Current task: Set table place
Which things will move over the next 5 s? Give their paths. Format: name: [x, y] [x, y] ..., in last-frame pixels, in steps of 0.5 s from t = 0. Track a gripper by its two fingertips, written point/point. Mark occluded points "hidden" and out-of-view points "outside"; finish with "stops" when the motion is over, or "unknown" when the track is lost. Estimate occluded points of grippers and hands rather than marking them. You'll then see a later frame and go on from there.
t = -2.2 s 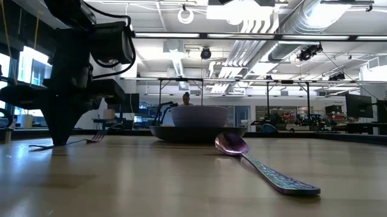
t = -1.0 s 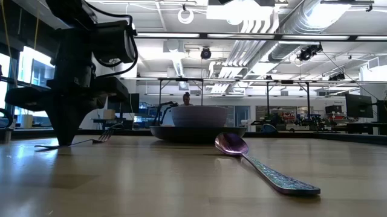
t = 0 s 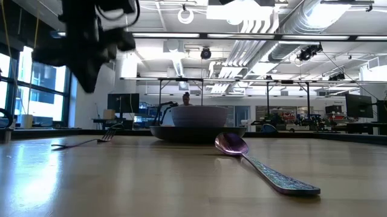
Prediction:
robot's left gripper: [89, 93]/[89, 93] [93, 53]/[94, 53] [93, 44]/[93, 44] [92, 32]/[93, 32] stops
robot's right gripper: [221, 2]/[221, 2] [241, 10]/[241, 10] [233, 33]/[233, 33] [227, 53]/[227, 53] [222, 51]/[222, 53] [206, 87]/[205, 88] [201, 117]/[201, 117] [197, 127]/[196, 126] [195, 130]/[195, 129] [194, 133]/[194, 133] [191, 133]/[191, 133]

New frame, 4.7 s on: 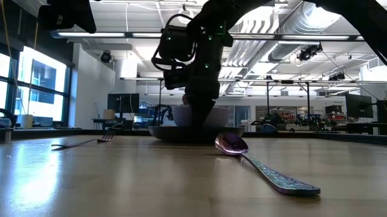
dark round plate: [197, 134] [187, 134] [185, 135] stops
lavender bowl: [201, 119] [193, 118] [192, 117] [190, 117] stops
iridescent spoon with patterned handle: [262, 167] [262, 167] [262, 167] [262, 167] [262, 167] [262, 167] [262, 167] [262, 167] [264, 167] [266, 167] [264, 153]
robot's left gripper: [93, 32]/[94, 32] [93, 32]/[93, 32] [93, 32]/[93, 32] [92, 32]/[93, 32] [92, 32]/[92, 32] [91, 32]/[91, 31] [89, 30]/[89, 30] [87, 18]/[87, 18] stops
robot's right gripper: [193, 133]/[193, 133] [191, 134]/[191, 134] [188, 134]/[188, 134] [188, 134]/[188, 134] [188, 112]/[188, 114] [228, 55]/[232, 61] [239, 63]/[251, 69] [239, 144]/[256, 146] [230, 153]/[246, 154] [235, 178]/[248, 178] [239, 175]/[240, 175]

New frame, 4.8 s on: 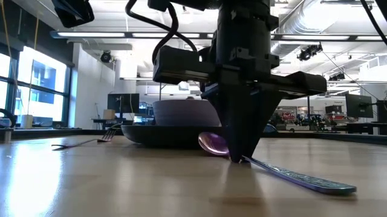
iridescent spoon with patterned handle: [268, 166] [258, 134] [242, 107] [225, 82] [218, 72] [223, 84] [225, 69] [234, 24] [244, 29] [253, 40] [256, 54]
robot's left gripper: [86, 18]/[86, 17] [86, 18]/[86, 17] [86, 18]/[85, 17] [86, 18]/[85, 17] [86, 18]/[86, 17] [86, 18]/[86, 17] [86, 18]/[86, 17] [96, 8]/[95, 7] [102, 8]/[102, 7] stops
robot's right gripper: [238, 178]/[241, 178] [232, 143]/[232, 143] [242, 73]/[242, 73] [209, 67]/[209, 67] [211, 85]/[211, 85] [215, 89]/[215, 89] [216, 75]/[216, 75] [224, 28]/[224, 28] [235, 30]/[235, 30] [283, 43]/[283, 43] [241, 62]/[241, 62]

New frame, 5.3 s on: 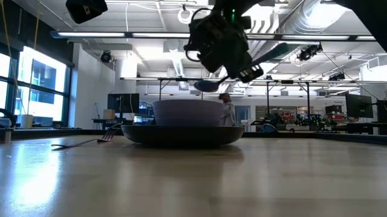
iridescent spoon with patterned handle: [241, 69] [225, 81] [222, 86] [221, 89] [213, 101] stops
robot's left gripper: [104, 10]/[104, 9] [104, 10]/[104, 9] [104, 10]/[104, 9] [104, 10]/[104, 9] [104, 10]/[104, 9] [104, 10]/[104, 9] [113, 0]/[113, 0] outside outside outside outside
robot's right gripper: [232, 76]/[232, 76] [213, 85]/[213, 85] [213, 94]/[213, 94] [212, 94]/[213, 94] [211, 92]/[214, 95] [218, 82]/[221, 85] [216, 29]/[217, 29] outside outside outside outside

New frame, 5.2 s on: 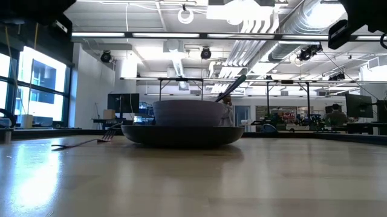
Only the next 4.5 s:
robot's left gripper: outside [79, 30]/[79, 30] stops
robot's right gripper: outside [333, 11]/[333, 11] [328, 37]/[328, 37] [328, 44]/[328, 44] stops

